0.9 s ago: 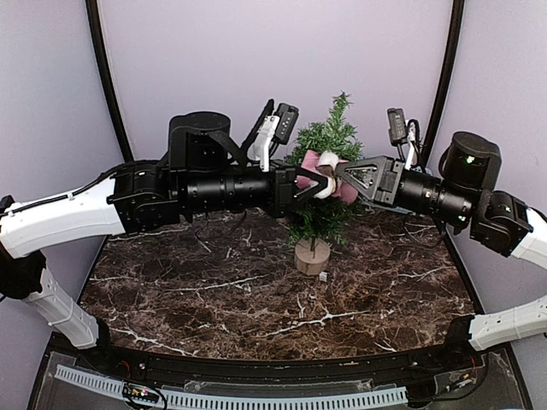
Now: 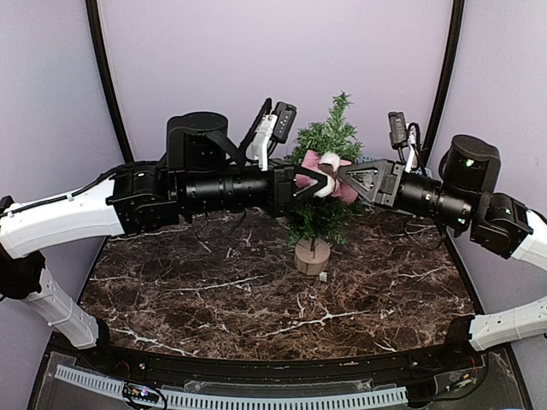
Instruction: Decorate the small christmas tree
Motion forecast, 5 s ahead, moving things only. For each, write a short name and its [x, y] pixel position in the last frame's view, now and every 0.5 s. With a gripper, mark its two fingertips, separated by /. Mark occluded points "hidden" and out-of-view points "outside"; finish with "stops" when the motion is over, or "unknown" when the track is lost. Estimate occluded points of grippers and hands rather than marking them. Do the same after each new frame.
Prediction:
white cotton boll ornament: [327, 175] [326, 175] [338, 170] [373, 152] [381, 140] hidden hidden hidden hidden hidden hidden
robot's left gripper: [324, 181]/[325, 181] [324, 179]/[325, 180] [311, 176]/[330, 183] [280, 163]/[307, 169] [272, 152]/[295, 154] [286, 139]/[306, 141] [296, 142]/[308, 145] [304, 139]/[312, 140] [308, 143]/[310, 144] [300, 143]/[313, 146] [285, 136]/[306, 141]
robot's right gripper: [339, 170]/[341, 171] [336, 173]/[337, 173] [352, 165]/[352, 166] [397, 141]/[398, 141] [389, 138]/[390, 138] [361, 143]/[361, 143] [353, 150]/[353, 150] [350, 149]/[350, 149] [346, 152]/[346, 152] [349, 148]/[353, 151] [361, 137]/[369, 142]

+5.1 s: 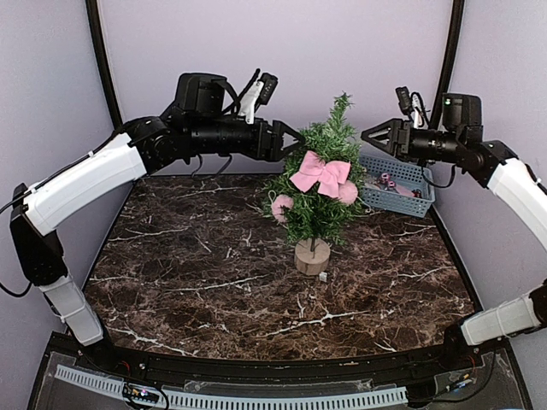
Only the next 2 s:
robot's left gripper: [282, 136]/[304, 142] [254, 121]/[280, 126] [158, 195]/[182, 194] [120, 222]/[147, 219] [117, 222]/[145, 219]
robot's right gripper: [363, 135]/[373, 141] [392, 119]/[415, 130] [413, 169]/[441, 180] [427, 209]/[456, 219] [432, 207]/[460, 218]

